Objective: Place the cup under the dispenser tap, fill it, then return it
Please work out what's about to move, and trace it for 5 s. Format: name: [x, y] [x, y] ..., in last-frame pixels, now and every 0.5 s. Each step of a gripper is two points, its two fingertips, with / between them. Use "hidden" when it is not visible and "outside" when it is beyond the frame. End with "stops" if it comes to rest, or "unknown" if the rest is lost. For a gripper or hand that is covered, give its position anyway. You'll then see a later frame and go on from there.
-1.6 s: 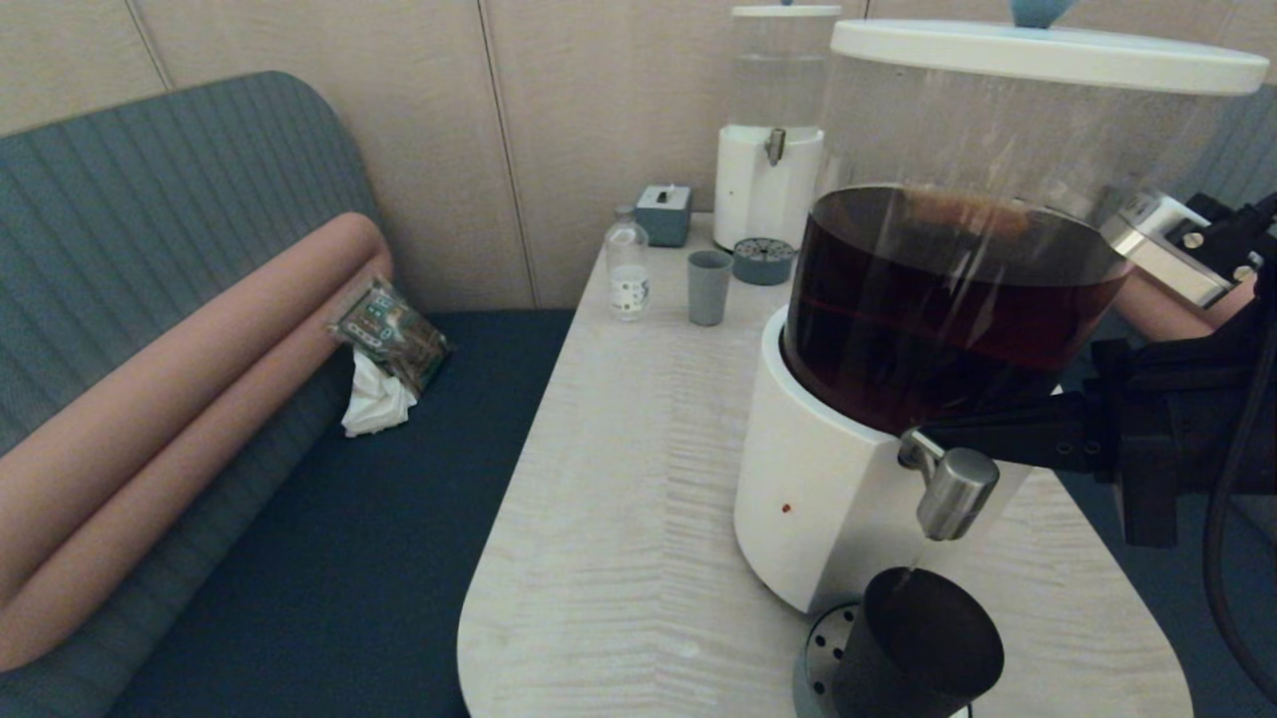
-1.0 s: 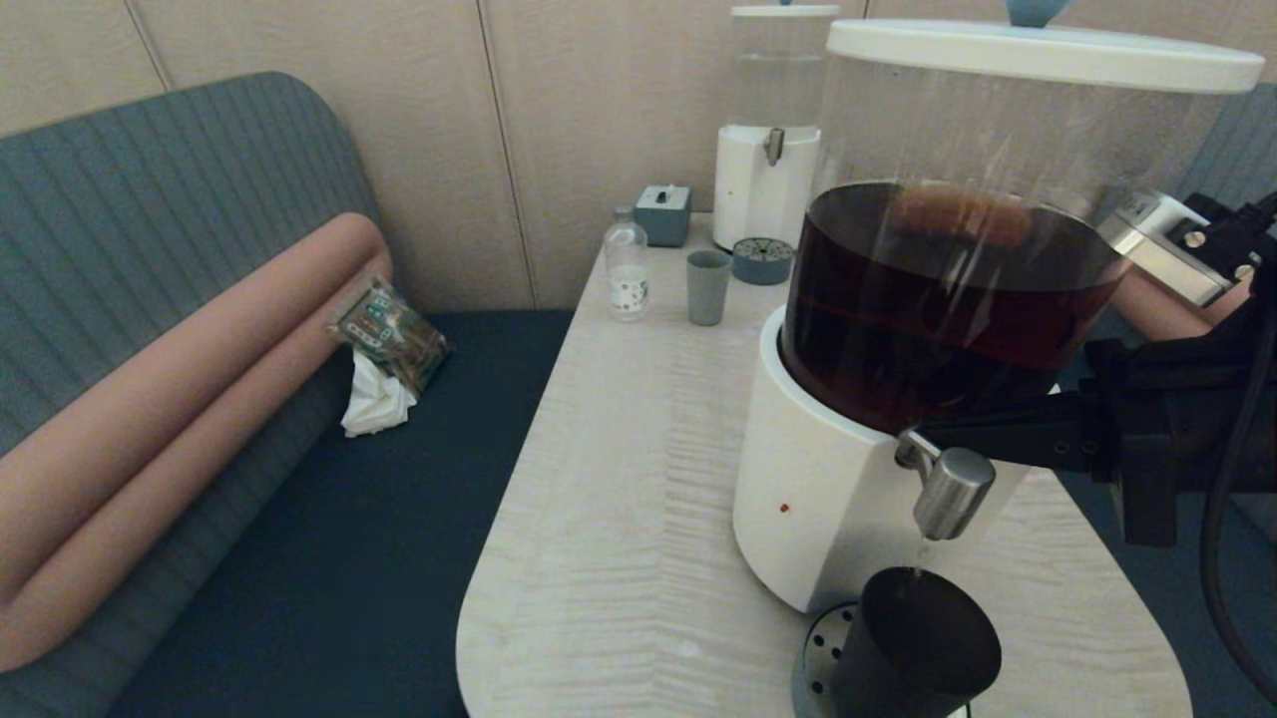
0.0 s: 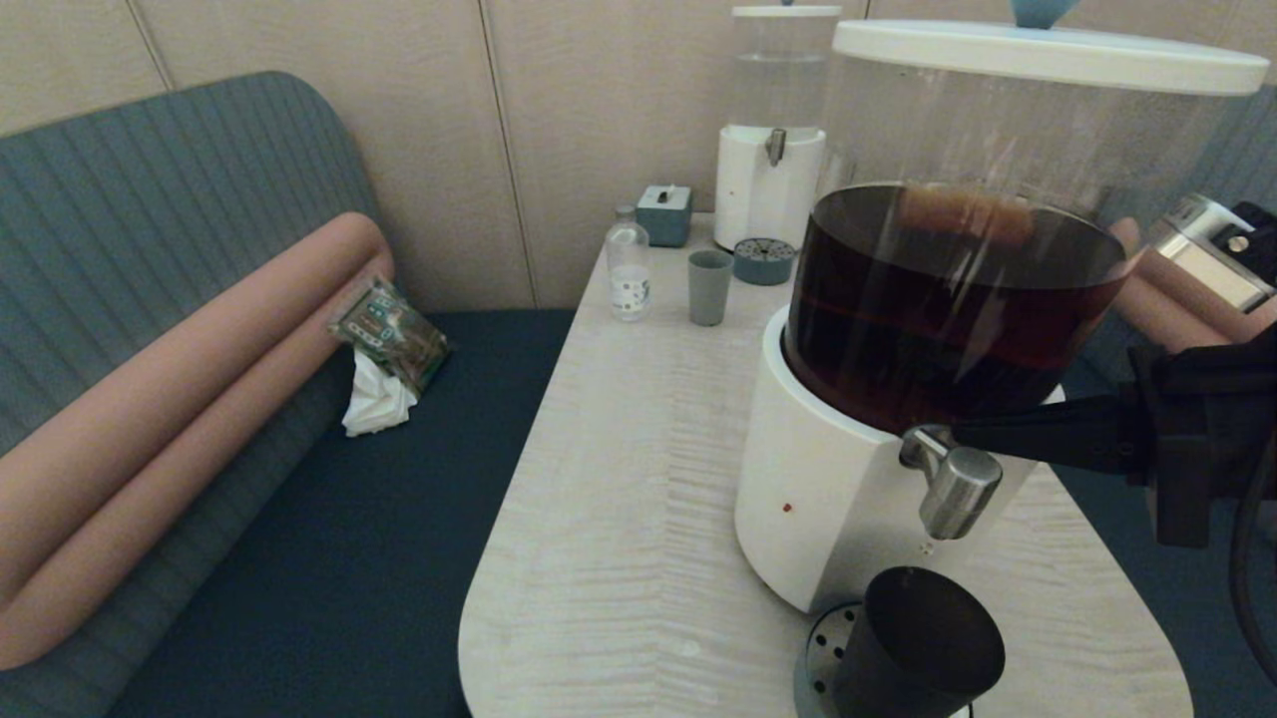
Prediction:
robot's right gripper: [973, 431]/[973, 429] [1054, 429]/[1054, 427] [1195, 442]/[1196, 440] outside outside outside outside outside outside stops

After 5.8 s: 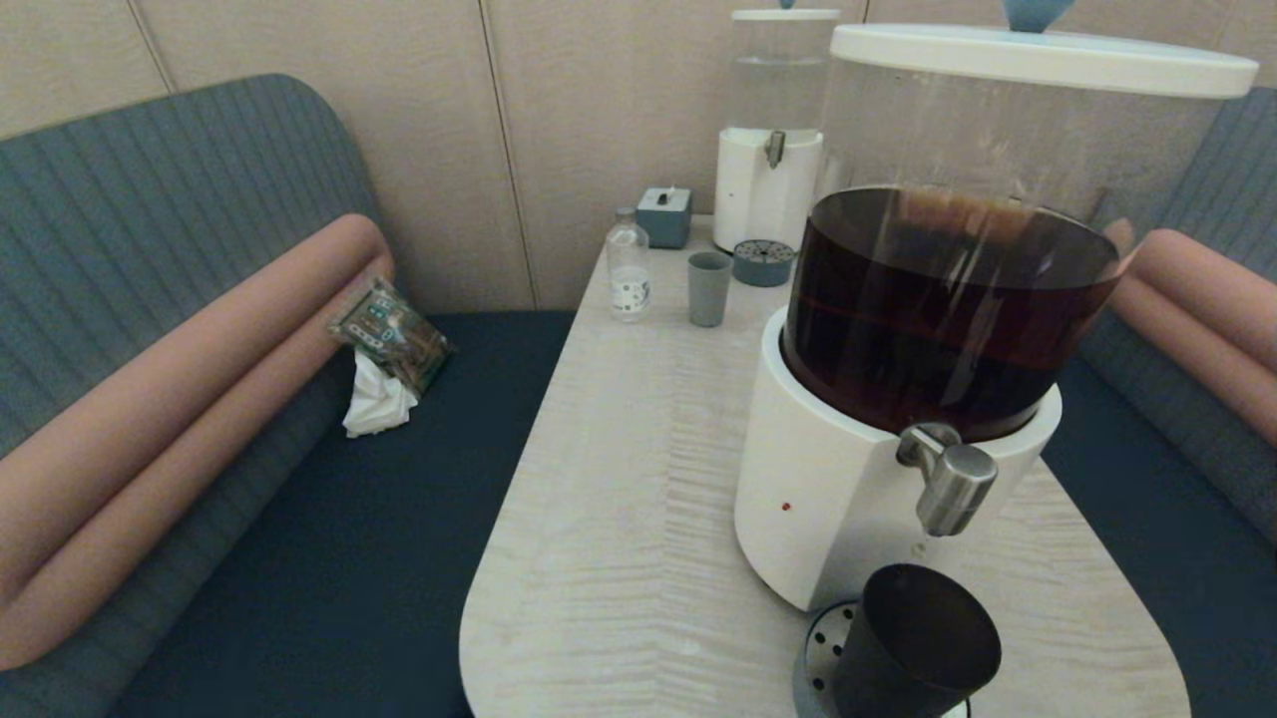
robot's left gripper: outside outside [246, 17]/[246, 14] [509, 152]/[509, 151] [554, 332]/[555, 334] [742, 379]/[743, 382] [842, 441]/[844, 444] [870, 432]/[872, 435] [889, 452]/[891, 455] [903, 448]/[905, 451] [918, 433]/[919, 436]

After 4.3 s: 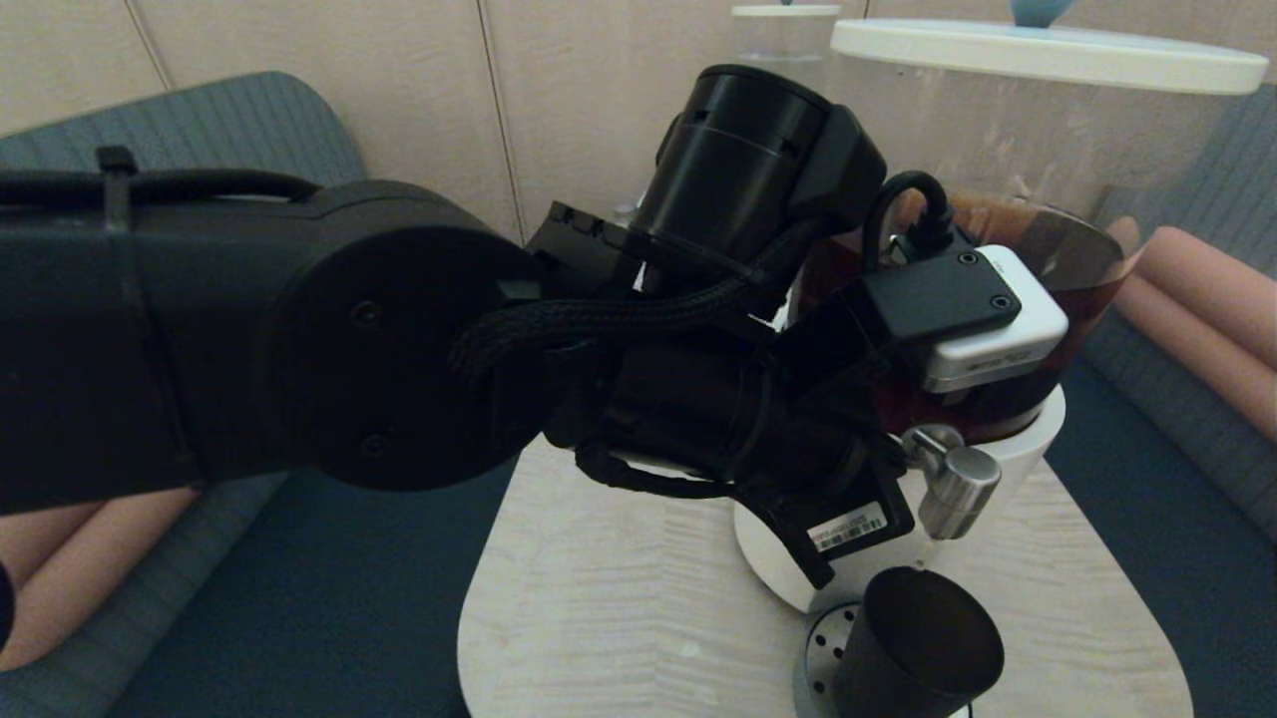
metal dispenser tap handle: [956, 489] [957, 489] [962, 489] [972, 487] [989, 487] [999, 488] stops
robot's left gripper: [900, 449]/[901, 452] [914, 438]/[915, 441] [926, 420]/[927, 423] [936, 409]/[937, 411] [946, 401]/[948, 404] [949, 402]/[951, 405] [936, 419]/[937, 422] [885, 451]/[887, 453] [833, 349]/[836, 350] [776, 358]/[778, 359] [744, 399]/[784, 439]

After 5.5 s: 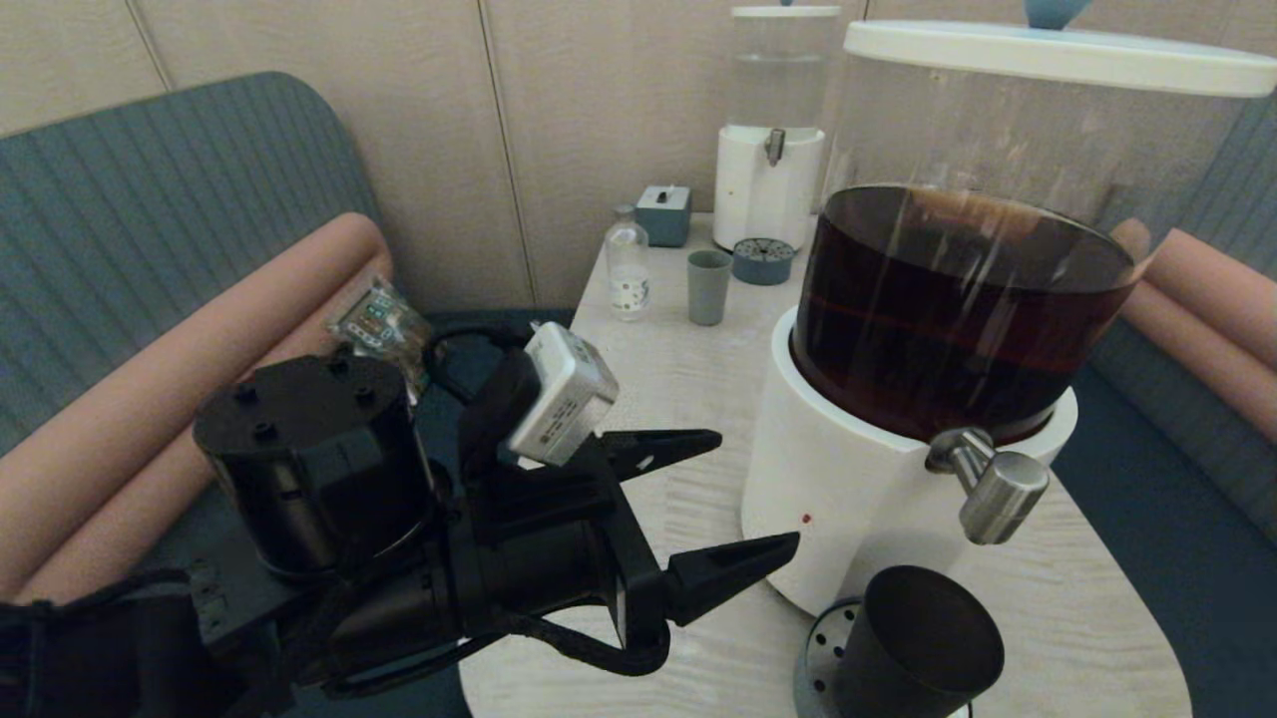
robot's left gripper: [715, 431]/[791, 526] [712, 489]/[791, 607] [739, 534]/[797, 623] [775, 572]/[777, 575] [769, 564]/[804, 619] [796, 598]/[863, 715] [820, 607]/outside [848, 585]/outside [860, 573]/[951, 708] [866, 569]/[958, 701] [877, 586]/[941, 679]

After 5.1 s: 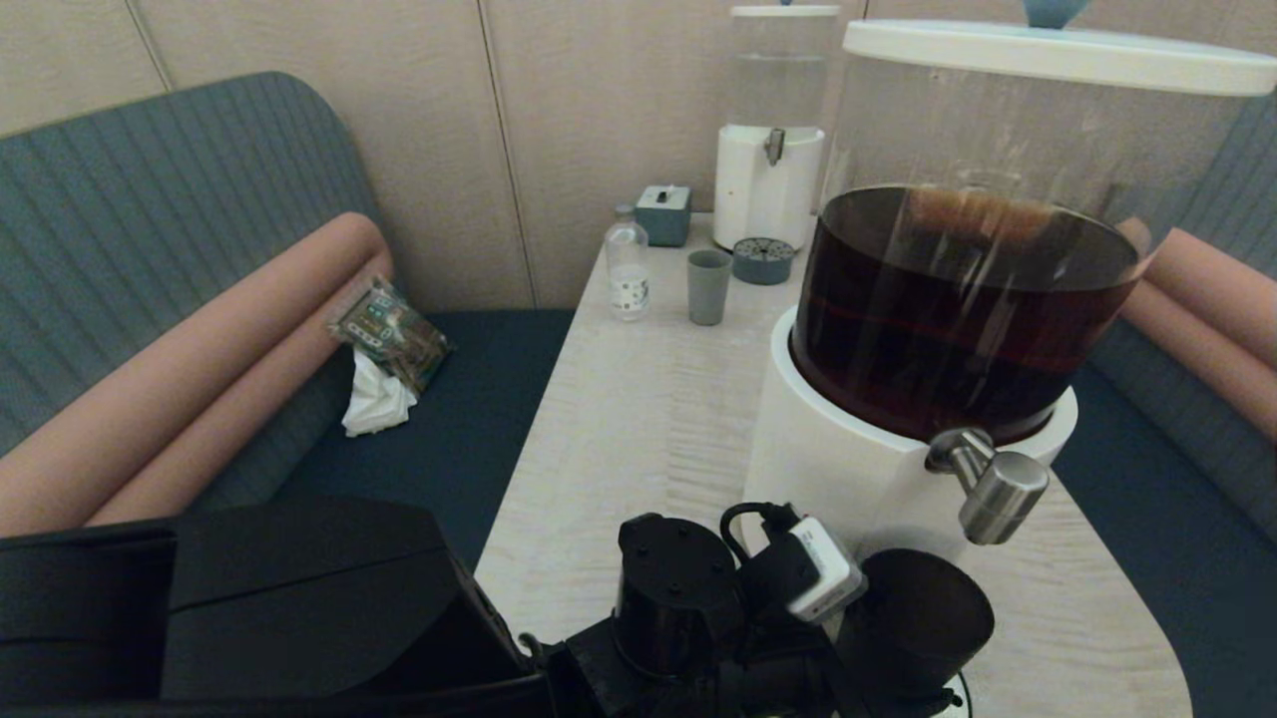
dark plastic cup: [910, 630] [908, 635] [874, 618] [756, 545] [605, 395] [596, 378] [597, 384] [600, 395] [603, 405] stops
robot's left gripper: [879, 589]/[939, 674] [881, 598]/[932, 673] [847, 583]/[900, 658] [738, 512]/[786, 566] [600, 381]/[642, 406] [587, 354]/[625, 370] [593, 393]/[626, 406] [594, 404]/[629, 418] [587, 399]/[639, 419] [578, 406]/[638, 431] [554, 397]/[622, 428]

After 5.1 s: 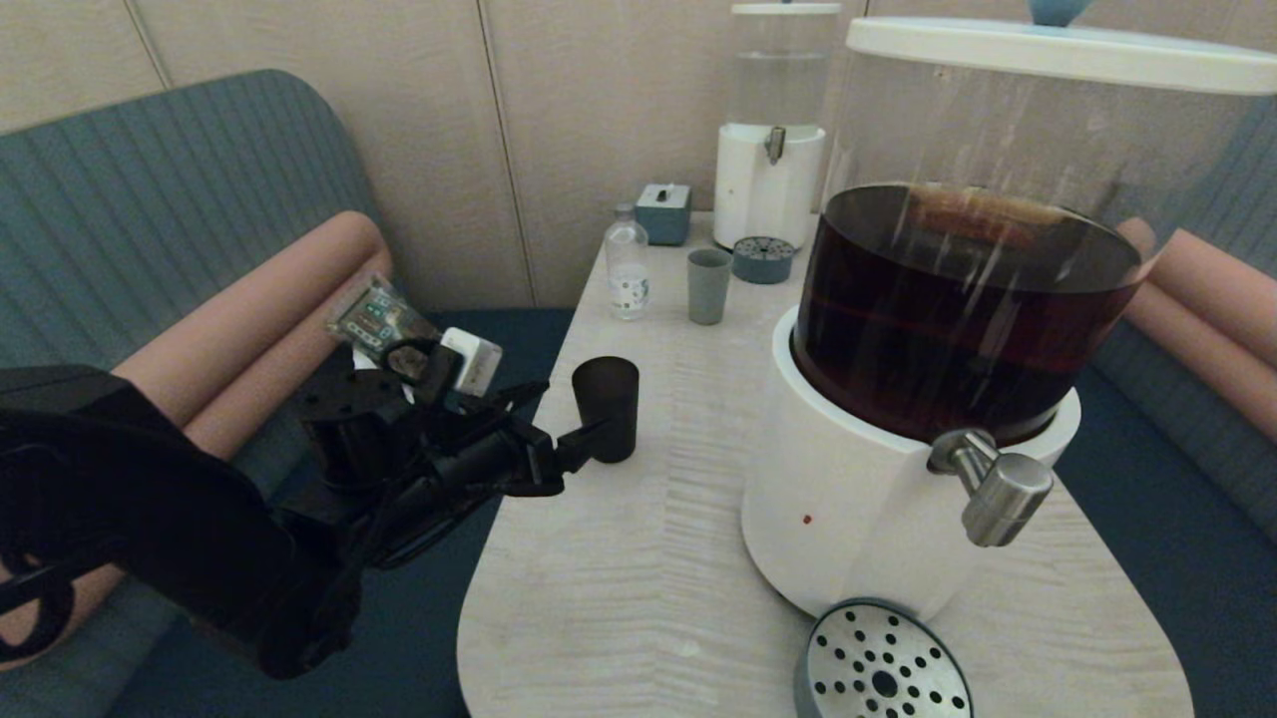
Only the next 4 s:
robot's left gripper: [544, 379]/[616, 412] [499, 315]/[548, 336] [404, 286]/[406, 287] [115, 272]/[117, 273] outside outside outside outside outside

